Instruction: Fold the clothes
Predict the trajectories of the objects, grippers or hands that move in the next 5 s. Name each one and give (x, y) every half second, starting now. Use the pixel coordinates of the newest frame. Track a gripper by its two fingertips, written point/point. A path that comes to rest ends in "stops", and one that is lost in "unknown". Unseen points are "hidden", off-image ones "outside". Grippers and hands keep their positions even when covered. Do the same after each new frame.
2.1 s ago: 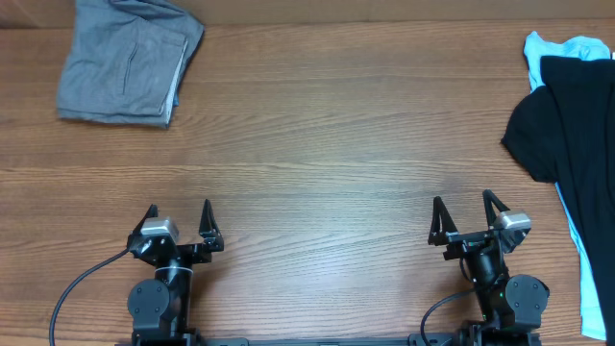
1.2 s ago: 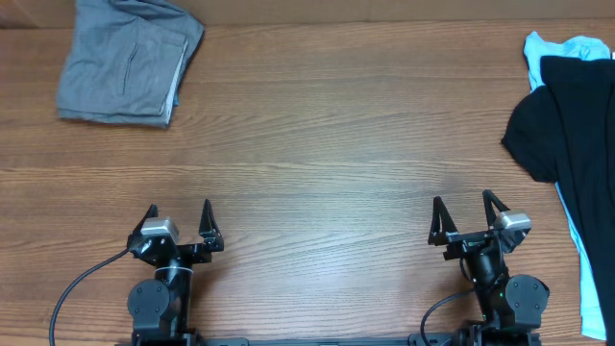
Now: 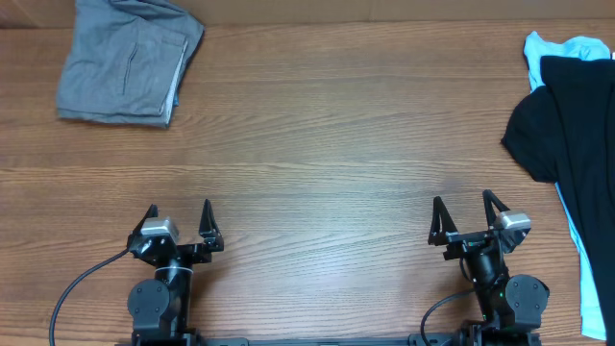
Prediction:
robot's right gripper: (435, 199)/(483, 192) (422, 206)/(463, 193) (411, 222)/(434, 199) (441, 174)/(480, 164) (478, 93)/(526, 109) (505, 121)/(550, 138) (505, 147)/(546, 158) (488, 141)/(529, 147) (494, 141)/(533, 148) (497, 145)/(522, 149) (515, 149)/(515, 149)

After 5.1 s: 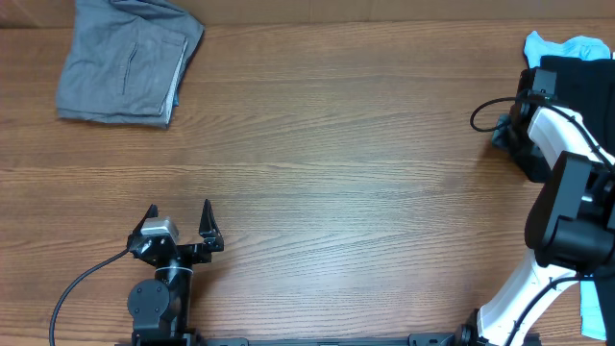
black t-shirt: (584, 154) (558, 161) (477, 170) (345, 156) (338, 158) stops
robot's left gripper: (156, 207)/(205, 200) (156, 207)/(205, 200) (156, 207)/(205, 200) (156, 207)/(205, 200) (156, 207)/(205, 200) (156, 207)/(205, 200) (171, 203)/(214, 199) (183, 194)/(227, 192) (206, 216)/(247, 203) (192, 216)/(234, 201) (211, 212)/(219, 210)
robot's right gripper: (516, 147)/(516, 147) (528, 79)/(529, 79) (361, 58)/(361, 58) (231, 150)/(255, 143) (335, 117)/(385, 120) (362, 97)/(404, 125) (367, 112)/(408, 139) (386, 111)/(426, 140) stops

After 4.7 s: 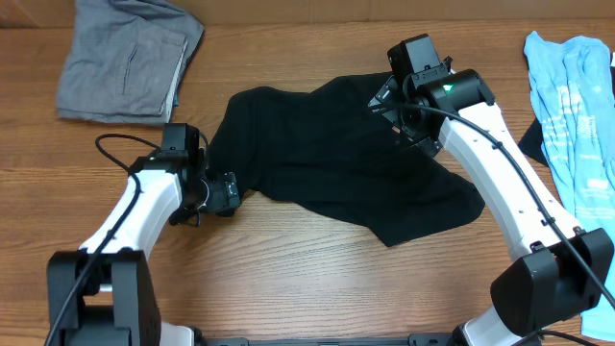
black t-shirt: (338, 158) (337, 157) (331, 157) (316, 160) (302, 159) (302, 159) (302, 157) (301, 151) (300, 145) stops
robot's left gripper: (193, 213)/(234, 198) (212, 203)/(212, 203) (180, 162)/(181, 162) (161, 159)/(167, 157) (157, 163)/(171, 158) (151, 168)/(181, 158) (153, 168)/(183, 158) (168, 167)/(196, 156) (185, 205)/(216, 193) (165, 212)/(207, 189) (156, 247)/(181, 207)
robot's right gripper: (385, 109)/(424, 139) (385, 109)/(424, 138) (371, 120)/(414, 145) (358, 192)/(402, 196) (339, 241)/(377, 235) (337, 253)/(367, 249) (368, 239)/(368, 240) (428, 119)/(461, 141) (403, 142)/(442, 165) (369, 145)/(410, 163) (368, 147)/(407, 165)

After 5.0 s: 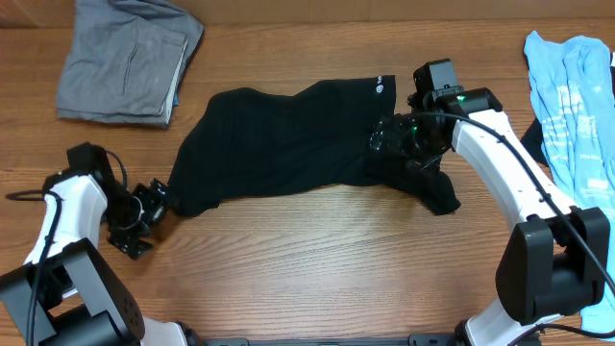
robot's left gripper: (156, 247)/(181, 207) (168, 225)/(187, 187) (173, 216)/(186, 191) (182, 204)/(184, 201) (179, 208)/(179, 208) (179, 210)/(180, 209) (178, 211)/(179, 211) (178, 211)/(178, 211) (178, 211)/(178, 211) (179, 212)/(179, 211) (167, 191)/(167, 191)
robot's right gripper: (368, 147)/(407, 165) (367, 146)/(407, 164) (367, 146)/(407, 165) (369, 147)/(409, 164) (376, 138)/(416, 155) (382, 157)/(404, 166) (380, 153)/(414, 166) (384, 151)/(409, 161) (379, 155)/(402, 164) (387, 161)/(388, 161) (405, 136)/(405, 136)

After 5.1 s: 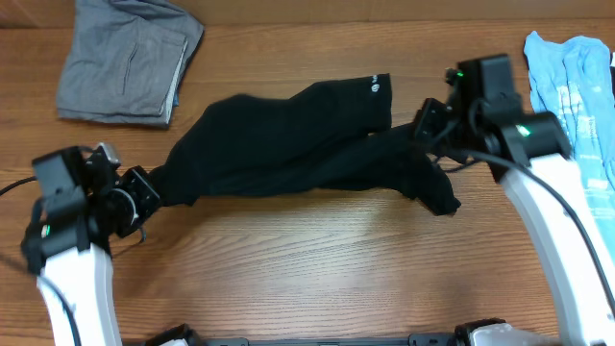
black t-shirt: (302, 147) (297, 199) (285, 218) (285, 151) (314, 157) (334, 162) (327, 165) (326, 165) (325, 164) (323, 164) (315, 165)
robot's left gripper: (160, 187)/(160, 187) (106, 189)/(106, 189) (69, 209)/(69, 208) (93, 51)/(93, 51) (104, 38)/(104, 38) (221, 160)/(221, 160) (218, 189)/(220, 188) (217, 182)/(220, 180) (217, 181)/(220, 180) (216, 173)/(220, 172) (214, 168)/(220, 166)
robot's right gripper: (412, 132)/(413, 132) (478, 143)/(478, 143) (550, 140)/(550, 140) (463, 27)/(463, 27) (588, 37)/(588, 37) (469, 148)/(469, 148) (443, 165)/(487, 192) (416, 208)/(444, 227) (416, 213)/(427, 222) (420, 180)/(423, 182) (408, 163)/(437, 189)

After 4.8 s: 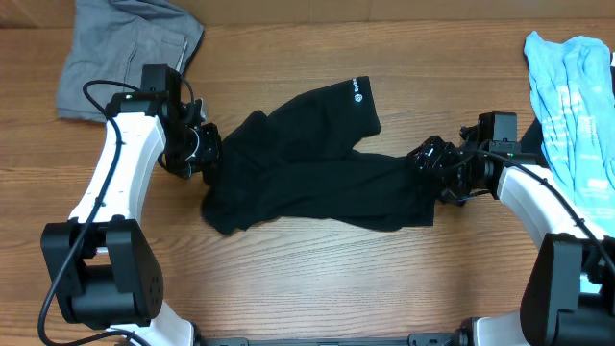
robot's left gripper: (216, 164)/(221, 162) (201, 187)/(215, 182) (189, 222)/(229, 205) (199, 236)/(237, 219) (208, 230)/(233, 215) stops
robot's right gripper: (407, 160)/(435, 185) (410, 170)/(443, 190) (413, 171)/(445, 187) (401, 175)/(432, 189) (409, 178)/(425, 185) (419, 168)/(442, 176) (398, 184)/(421, 188) (411, 187)/(413, 188) (408, 197)/(422, 200) (410, 202)/(418, 203) (411, 202)/(423, 204)

